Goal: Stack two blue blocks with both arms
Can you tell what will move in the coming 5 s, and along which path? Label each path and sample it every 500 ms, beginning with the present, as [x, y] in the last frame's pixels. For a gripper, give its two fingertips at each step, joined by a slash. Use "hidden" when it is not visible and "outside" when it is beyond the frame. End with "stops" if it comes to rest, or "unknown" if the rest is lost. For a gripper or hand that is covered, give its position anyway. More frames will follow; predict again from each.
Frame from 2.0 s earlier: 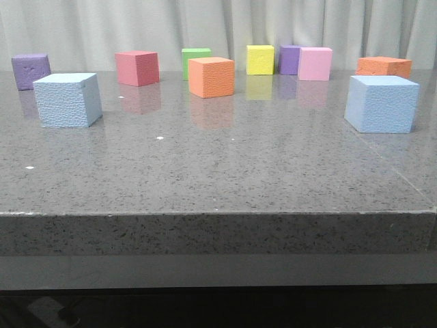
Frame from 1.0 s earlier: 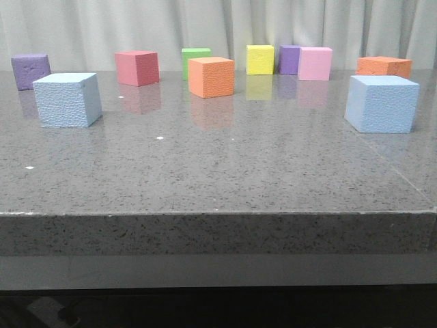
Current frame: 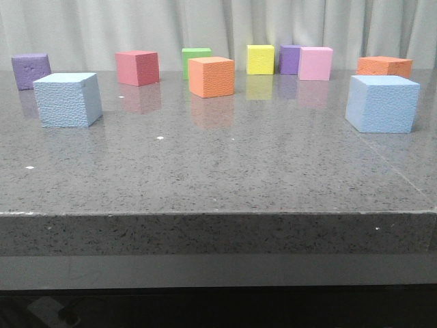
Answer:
light blue foam block: [382, 104] [382, 104] [382, 104] [382, 104] [382, 104] [382, 104] [382, 104] [381, 104] [363, 97] [273, 72] [242, 95]
robot's right gripper: outside outside outside outside outside [372, 29]/[423, 34] [351, 82]/[396, 83] [352, 96]/[390, 97] [337, 89]/[376, 91] [234, 66]/[275, 69] [215, 84]/[255, 86]

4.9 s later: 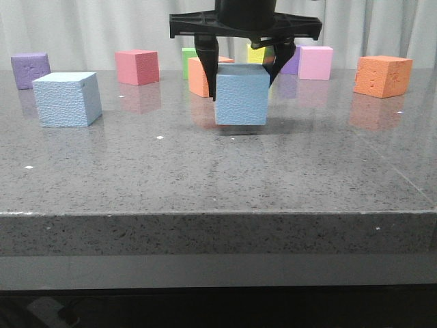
light blue foam block: [242, 94] [241, 99] [241, 103] [240, 107] stops
light blue foam block: [68, 100] [68, 100] [68, 100] [68, 100] [68, 100] [68, 100] [68, 100] [68, 100] [68, 100] [68, 100] [96, 85]
robot's left gripper: outside outside outside outside outside outside outside outside outside/[11, 7] [34, 52]/[78, 57] [49, 97]/[90, 100]
robot's right gripper: [216, 85]/[255, 87] [214, 85]/[259, 87] [205, 60]/[254, 61] outside outside outside stops

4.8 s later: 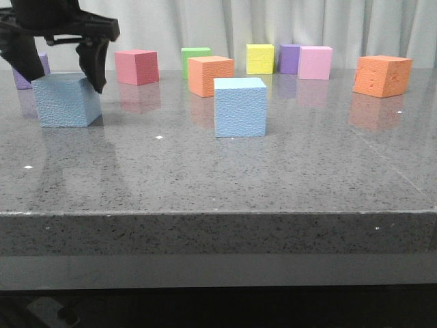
light blue foam block: [68, 100] [132, 66] [196, 33] [234, 27] [237, 45] [245, 43] [242, 45] [240, 51] [238, 57] stops
robot's left gripper: [44, 81]/[87, 85] [53, 95]/[86, 97] [146, 15]/[168, 17] [228, 11]/[235, 26] [230, 37]/[235, 54] [240, 34]/[243, 52] [238, 36]/[241, 53] [239, 35]/[243, 57] outside outside outside

